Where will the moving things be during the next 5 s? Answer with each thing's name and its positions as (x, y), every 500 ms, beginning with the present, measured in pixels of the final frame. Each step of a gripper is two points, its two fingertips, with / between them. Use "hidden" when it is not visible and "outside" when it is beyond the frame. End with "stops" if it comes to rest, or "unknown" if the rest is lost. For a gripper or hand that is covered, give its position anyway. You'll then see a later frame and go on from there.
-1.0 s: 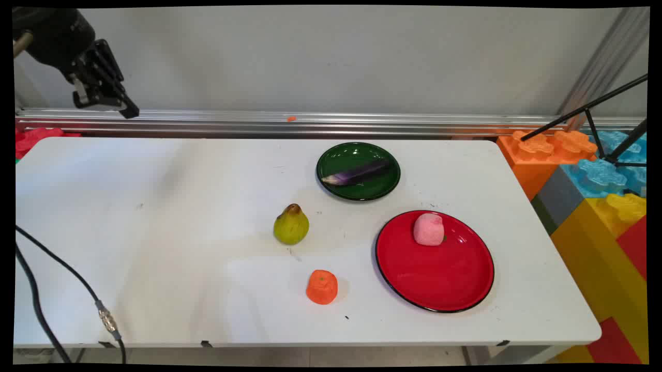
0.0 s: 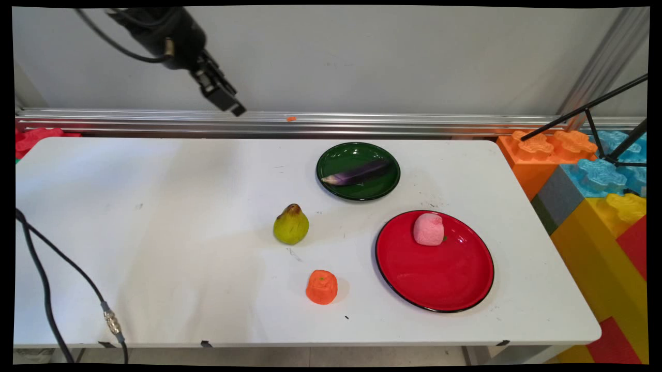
purple eggplant: (357, 173) (357, 173) (357, 173) (357, 173) (357, 173) (357, 173) (357, 173) (357, 171) (360, 167) (368, 163) (378, 160)
black robot gripper: (237, 115)/(243, 111) (279, 114)/(285, 110) (312, 121)/(318, 116) (333, 140)/(337, 133) (342, 159)/(344, 148) (352, 178)/(351, 163) (355, 184)/(353, 169) (358, 179)/(355, 168) (360, 175)/(358, 164) (367, 170)/(367, 160) (377, 168)/(378, 158)

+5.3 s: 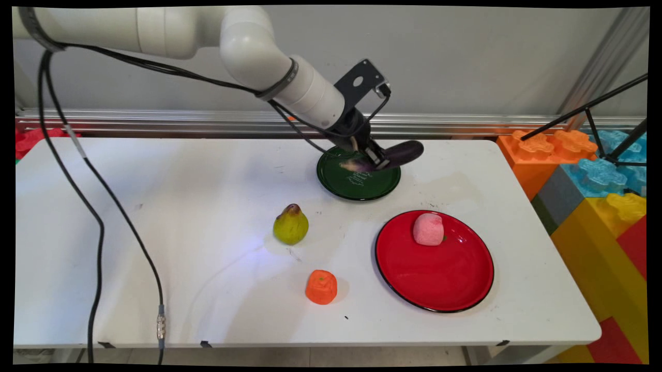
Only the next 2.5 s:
purple eggplant: (384, 158) (365, 191) (356, 211) (349, 220) (343, 228) (337, 237)
black robot gripper: (382, 166)/(385, 157) (364, 200)/(366, 189) (355, 220)/(357, 210) (348, 229)/(350, 218) (341, 237)/(343, 226) (335, 245)/(336, 234)

